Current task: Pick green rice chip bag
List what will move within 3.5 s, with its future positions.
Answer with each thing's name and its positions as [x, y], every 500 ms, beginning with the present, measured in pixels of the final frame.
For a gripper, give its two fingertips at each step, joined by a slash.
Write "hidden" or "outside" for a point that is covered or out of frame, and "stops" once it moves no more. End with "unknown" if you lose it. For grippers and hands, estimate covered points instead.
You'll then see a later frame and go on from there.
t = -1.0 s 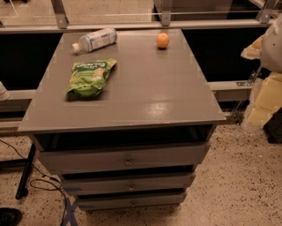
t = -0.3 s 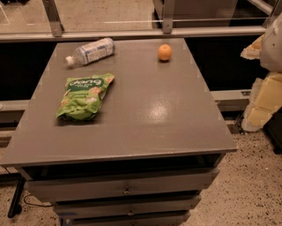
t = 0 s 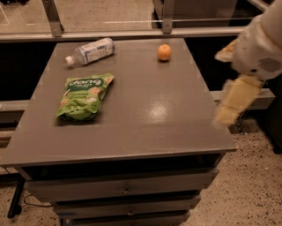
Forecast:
green rice chip bag: [84, 97] [84, 97] [84, 97] [84, 97] [84, 97] [82, 92] [82, 87] [88, 81]
robot gripper: [217, 125]/[215, 57] [147, 129]/[153, 69] [102, 126]/[115, 69] [93, 121]/[106, 66] [84, 117]/[98, 64] [84, 108]/[93, 73] [86, 100]/[90, 79] [90, 91]/[93, 77]

